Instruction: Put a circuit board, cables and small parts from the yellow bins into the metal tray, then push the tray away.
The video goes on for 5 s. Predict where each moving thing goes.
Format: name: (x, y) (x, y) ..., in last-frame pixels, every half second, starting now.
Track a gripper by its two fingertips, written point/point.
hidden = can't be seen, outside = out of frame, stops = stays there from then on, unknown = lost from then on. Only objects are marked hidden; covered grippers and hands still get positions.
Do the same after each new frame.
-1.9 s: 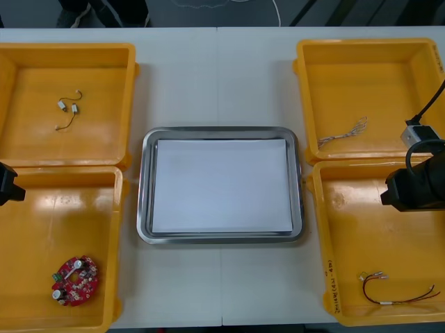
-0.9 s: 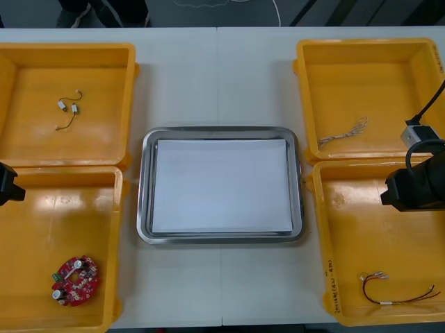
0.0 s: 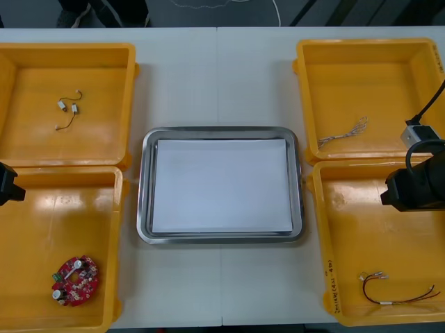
robot's left gripper: (26, 196)/outside (26, 196)/outside (26, 196)/outside (26, 196)/outside (26, 198)/outside (28, 204)/(3, 205) (32, 218)/(5, 233) (38, 241)/(12, 257) (46, 246)/(23, 265) (51, 249)/(30, 268) (63, 249)/(44, 267)
robot's right gripper: (379, 202)/(404, 201) (379, 202)/(404, 201) (379, 202)/(404, 201) (379, 202)/(404, 201) (379, 202)/(404, 201) (384, 206)/(409, 205) (390, 205)/(416, 213) (379, 215)/(402, 231) (383, 238)/(403, 259) (382, 250)/(401, 271) (374, 255)/(392, 276)

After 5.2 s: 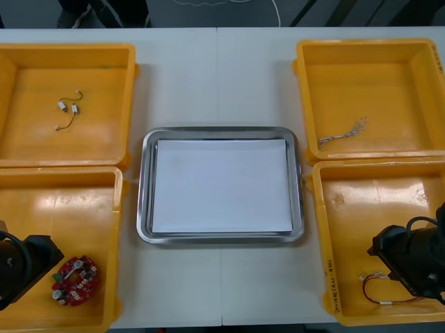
red round circuit board: (76, 281) (76, 283) (76, 284) (77, 286) (77, 286) (77, 286) (77, 286) (75, 288) (73, 291) (70, 287) (60, 279)
red, black and yellow cable: (396, 291) (396, 291) (396, 291) (396, 290) (397, 284) (401, 273) (402, 258) (403, 243) (403, 234) stops
yellow plastic bin: (396, 241) (396, 241) (396, 241) (396, 241) (398, 238) (401, 232) stops
robot's left gripper: (63, 255)/(43, 272) (73, 260)/(54, 275) (71, 266)/(52, 282) (71, 269)/(51, 285) (69, 279)/(48, 296) (69, 279)/(48, 296) (67, 281)/(50, 294) (62, 284)/(54, 291) (59, 287)/(58, 288) (61, 278)/(60, 279) (50, 273)/(49, 274)
robot's right gripper: (365, 253)/(383, 274) (361, 264)/(378, 285) (354, 265)/(369, 287) (354, 266)/(363, 279) (359, 272)/(360, 272) (369, 253)/(370, 254) (372, 238)/(373, 239) (373, 219)/(373, 219) (365, 209)/(366, 209) (360, 208)/(373, 215) (361, 218)/(382, 225)

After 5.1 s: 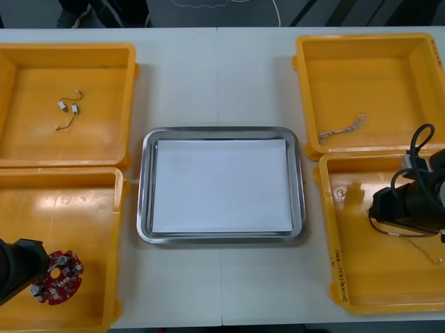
red round circuit board: (58, 277) (42, 245) (40, 203) (75, 187) (107, 186) (136, 194) (165, 202) (177, 204) (184, 204) stops
red, black and yellow cable: (402, 231) (402, 231) (402, 231) (402, 231) (402, 231) (403, 231) (403, 231) (405, 234) (407, 239) (398, 241) (379, 229)
robot's left gripper: (43, 271)/(42, 272) (21, 238)/(20, 239) (25, 193)/(23, 193) (57, 172)/(55, 173) (111, 169)/(109, 169) (146, 170)/(144, 170) (159, 192)/(157, 192) (169, 192)/(167, 193) (175, 195)/(173, 195) (186, 190)/(164, 195) (176, 183)/(152, 188)
robot's right gripper: (366, 216)/(388, 221) (385, 217)/(404, 207) (389, 237)/(404, 221) (386, 241)/(399, 225) (377, 242)/(389, 225) (375, 245)/(386, 228) (380, 235)/(382, 233) (383, 233)/(383, 232) (390, 241)/(390, 240) (376, 233)/(377, 233) (361, 212)/(361, 212)

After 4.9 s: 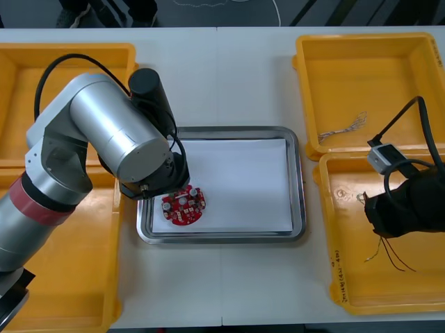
red, black and yellow cable: (384, 232) (358, 217) (333, 202) (307, 193) (282, 197) (264, 204) (253, 205) (250, 208) stops
robot's left gripper: (179, 188)/(156, 193) (175, 155)/(151, 163) (141, 129)/(117, 139) (98, 106)/(72, 116) (67, 105)/(40, 111) (56, 100)/(30, 104) (52, 88)/(27, 93) (45, 86)/(22, 93) (49, 79)/(27, 84) (67, 90)/(47, 96) (73, 99)/(53, 105)
robot's right gripper: (365, 218)/(366, 218) (340, 197)/(341, 197) (307, 190)/(308, 190) (290, 185)/(290, 184) (262, 196)/(262, 195) (248, 207)/(248, 206) (234, 209)/(234, 209) (234, 213)/(234, 213) (231, 221)/(234, 205) (228, 216)/(234, 195) (250, 195)/(258, 174)

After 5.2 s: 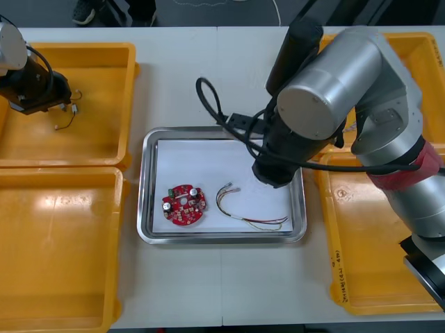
small white part with short wire: (69, 101) (68, 101) (67, 102) (68, 97) (71, 84) (74, 71) (102, 93) (131, 114) (161, 133) (174, 143) (180, 154)
robot's left gripper: (72, 101)/(52, 107) (75, 104)/(56, 111) (67, 106)/(63, 107) (67, 107)/(62, 108) (53, 84)/(47, 86) (70, 77)/(64, 78) (94, 99)/(88, 100) (129, 119)/(123, 120) (159, 138)/(153, 139) (174, 146)/(168, 147) (179, 158)/(174, 158)
robot's right gripper: (260, 181)/(269, 161) (271, 147)/(288, 133) (305, 127)/(326, 122) (342, 113)/(364, 115) (354, 112)/(376, 122) (353, 102)/(372, 115) (344, 105)/(359, 121) (338, 112)/(352, 128) (336, 116)/(349, 132) (336, 119)/(348, 135) (335, 121)/(347, 136)

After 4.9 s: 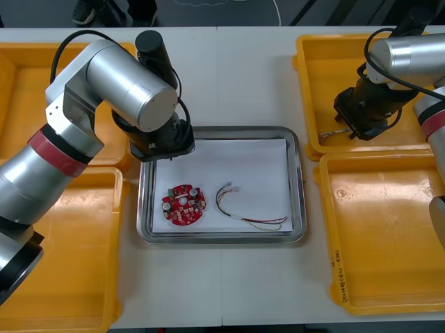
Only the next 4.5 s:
small white part with short wire: (179, 153) (183, 161) stops
white twisted wire bundle: (344, 129) (343, 127) (340, 123) (341, 119) (357, 121) (361, 123) (361, 123) (361, 123) (361, 123) (356, 122)
robot's left gripper: (177, 155)/(172, 156) (182, 165)/(177, 166) (182, 166)/(176, 167) (188, 165)/(167, 169) (173, 148)/(150, 153) (158, 120)/(133, 126) (111, 96)/(86, 106) (73, 87)/(47, 97) (69, 85)/(46, 93) (77, 94)/(55, 96)
robot's right gripper: (335, 121)/(348, 136) (334, 118)/(343, 130) (337, 124)/(337, 124) (341, 116)/(341, 117) (365, 113)/(365, 113) (357, 112)/(370, 124) (349, 118)/(362, 131) (345, 122)/(359, 135) (342, 121)/(354, 132) (348, 126)/(349, 127)

